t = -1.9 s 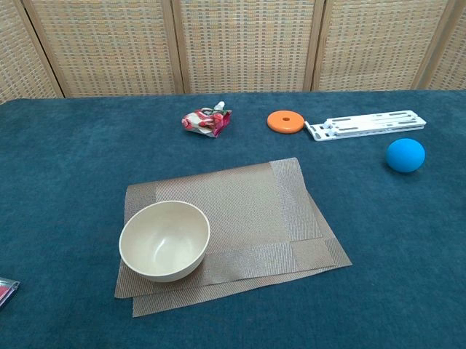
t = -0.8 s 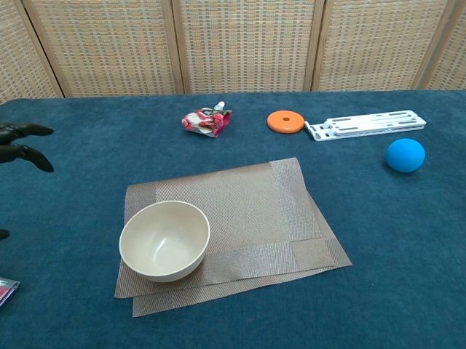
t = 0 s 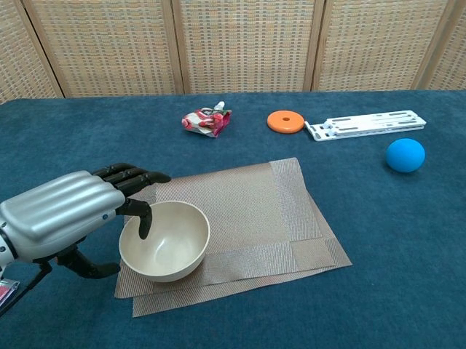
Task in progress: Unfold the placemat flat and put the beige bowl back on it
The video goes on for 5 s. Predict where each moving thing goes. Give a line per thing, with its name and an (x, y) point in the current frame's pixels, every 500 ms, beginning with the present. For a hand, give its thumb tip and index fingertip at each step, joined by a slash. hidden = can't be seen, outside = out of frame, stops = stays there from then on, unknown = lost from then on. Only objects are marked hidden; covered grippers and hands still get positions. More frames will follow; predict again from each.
beige bowl: (165, 241) (171, 238) (121, 191) (36, 152) (10, 170) (9, 187) stops
left robot hand: (118, 268)/(143, 236) (134, 260)/(138, 252) (88, 219)/(92, 213) (12, 180)/(14, 174) outside outside outside (21, 235)/(40, 207) (94, 284)/(116, 253) (99, 298)/(128, 259) (112, 298)/(141, 261)

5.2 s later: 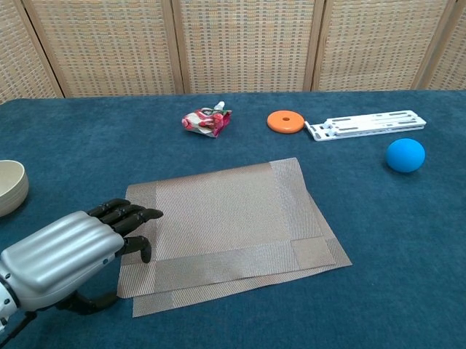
brown woven placemat: (225, 233) (227, 233) (228, 232) (228, 231) (227, 231) (226, 227) (222, 186) (208, 182) (208, 195) stops
left robot hand: (119, 294)/(146, 261) (132, 280)/(154, 254) (133, 276)/(135, 269) (127, 273)/(125, 270) (122, 231)/(120, 227) (122, 141)/(119, 136) (119, 78)/(117, 72) (99, 96)/(101, 88) (81, 110)/(98, 60) (5, 137)/(23, 49) outside

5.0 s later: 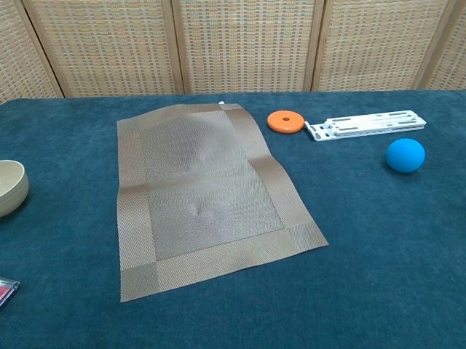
brown woven placemat: (208, 198) (208, 198) (208, 198) (208, 198) (208, 198) (205, 195) (203, 191) (202, 190) (201, 189) (202, 188) (220, 194)
right robot hand: outside (421, 244)/(382, 132) (338, 263)/(309, 168) (314, 257)/(292, 172) (306, 258)/(286, 178) (291, 241)/(277, 169) (287, 229)/(285, 191) (286, 224)/(285, 200) (283, 220)/(282, 198) (288, 218)/(290, 205) (320, 215)/(322, 206)

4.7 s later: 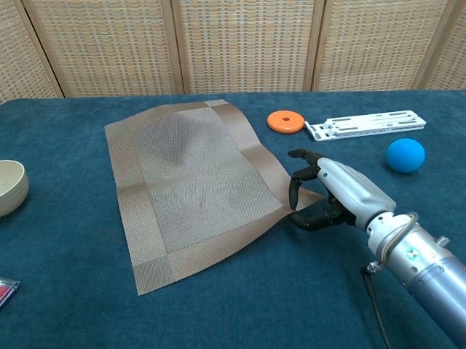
brown woven placemat: (203, 187) (231, 199) (266, 212) (320, 224) (313, 225) stops
left robot hand: outside outside outside outside outside (18, 145)/(51, 81) (96, 191)/(129, 148) (128, 208)/(159, 168) (139, 210)/(171, 174) (156, 197)/(182, 172) (159, 193)/(173, 178)
right robot hand: (291, 216)/(293, 207) (339, 215)/(342, 206) (394, 207)/(397, 197) (463, 172)/(462, 159) (465, 159)/(458, 132) outside outside outside outside outside outside

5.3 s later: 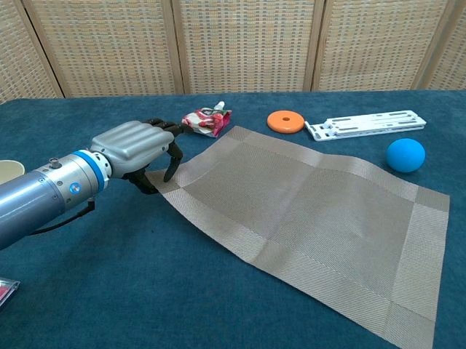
beige bowl: (8, 188) (8, 188) (8, 188) (8, 188) (8, 188) (8, 188) (8, 188) (8, 188) (8, 188) (14, 185) (60, 165)
brown woven placemat: (314, 225) (296, 230) (294, 245) (301, 258) (303, 265) stops
left robot hand: (158, 190)/(166, 180) (135, 199)/(144, 188) (127, 250)/(140, 239) (136, 305)/(156, 293) (134, 329)/(168, 304) (92, 294)/(173, 214) (15, 222)/(37, 166) outside outside outside (37, 189)/(39, 182)

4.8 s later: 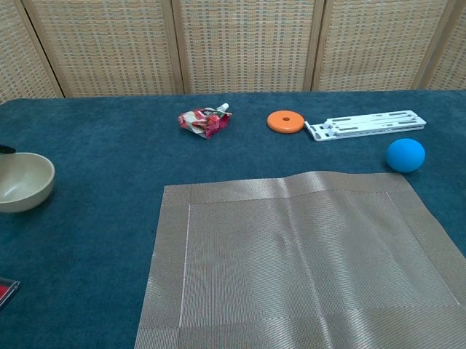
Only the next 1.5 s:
beige bowl: (20, 182) (122, 139) (254, 184) (301, 214)
left robot hand: (0, 207)/(0, 199) (93, 164)/(97, 157) (218, 204)/(223, 199) (264, 233)/(269, 227)

